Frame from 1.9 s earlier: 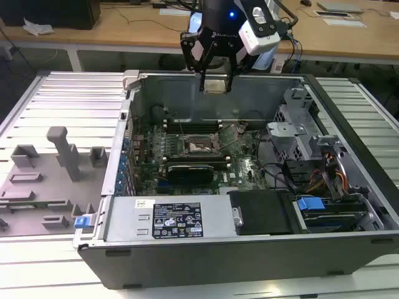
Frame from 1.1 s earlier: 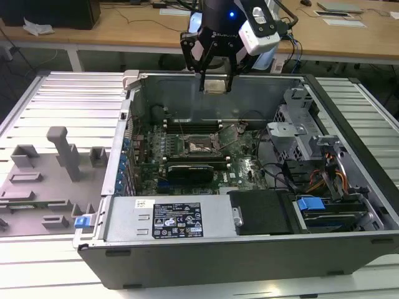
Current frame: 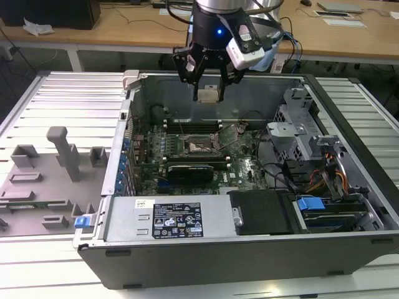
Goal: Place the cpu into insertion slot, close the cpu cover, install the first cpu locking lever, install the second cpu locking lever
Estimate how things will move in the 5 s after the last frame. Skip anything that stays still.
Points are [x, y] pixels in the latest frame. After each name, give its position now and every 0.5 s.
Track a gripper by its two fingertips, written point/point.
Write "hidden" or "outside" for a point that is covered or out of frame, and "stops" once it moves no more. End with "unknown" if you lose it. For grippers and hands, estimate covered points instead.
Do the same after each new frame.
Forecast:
silver square CPU: [208, 96] [207, 100] [207, 103] [207, 105] [207, 106] [208, 108] [208, 109] [209, 110] [209, 112] stops
gripper: [218, 99]/[197, 99] [218, 103]/[197, 102] [217, 106]/[196, 106] [217, 109]/[197, 107] [218, 111]/[198, 108] [218, 113]/[199, 108] [219, 114]/[200, 108] [219, 116]/[201, 109] [219, 118]/[202, 109] stops

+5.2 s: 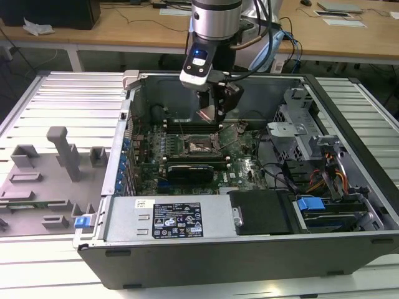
silver square CPU: [209, 115] [209, 117] [209, 118] [208, 121] [208, 124] [207, 127] [206, 131] [205, 134] [205, 135] stops
gripper: [218, 121]/[205, 110] [217, 122]/[206, 111] [217, 124]/[207, 112] [215, 128]/[209, 115] [214, 132]/[209, 119] [211, 137]/[208, 123] [208, 139]/[206, 126] [207, 143]/[205, 130] [207, 144]/[205, 131] [206, 142]/[204, 130] [202, 144]/[200, 132]

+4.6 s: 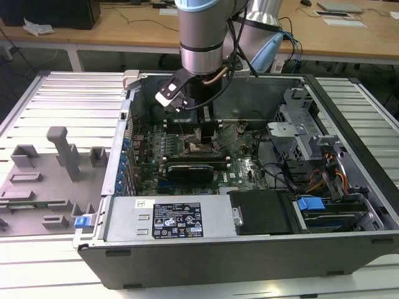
silver square CPU: [204, 135] [202, 137] [200, 140] [199, 141] stops
gripper: [206, 142]/[203, 129] [202, 145]/[200, 132] [201, 147]/[199, 135] stops

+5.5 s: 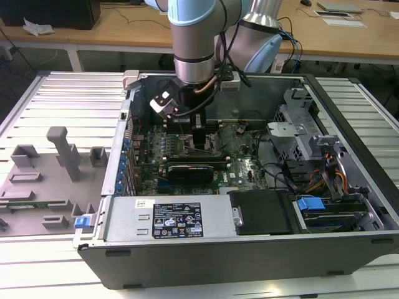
gripper: [200, 149]/[199, 135] [200, 147]/[199, 139] [199, 143]/[199, 143] [199, 141]/[199, 140] [200, 140]/[200, 140] [201, 135]/[201, 135] [201, 129]/[201, 129] stops

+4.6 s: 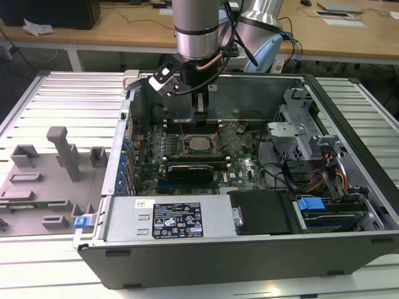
gripper: [201, 126]/[201, 126] [201, 126]/[201, 126] [198, 125]/[198, 125] [199, 125]/[199, 125] [200, 123]/[200, 123] [202, 123]/[202, 123] [208, 124]/[208, 123] [217, 124]/[217, 124] [228, 124]/[228, 124] [235, 124]/[235, 124] [240, 124]/[240, 124]

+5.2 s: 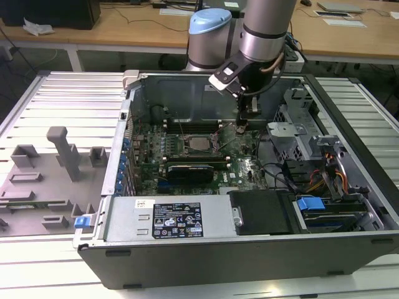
metal CPU socket cover: [226, 136] [226, 136] [225, 136] [225, 136] [224, 135] [223, 135] [223, 135] [222, 134] [220, 133] [218, 133] [216, 133]
gripper: [240, 124]/[240, 124] [241, 127]/[241, 126] [241, 130]/[241, 130] [241, 132]/[240, 132] [240, 132]/[240, 132] [235, 131]/[235, 131] [235, 131]/[235, 131] [233, 131]/[233, 131] [231, 131]/[231, 131] [228, 130]/[228, 130] [223, 130]/[223, 130]

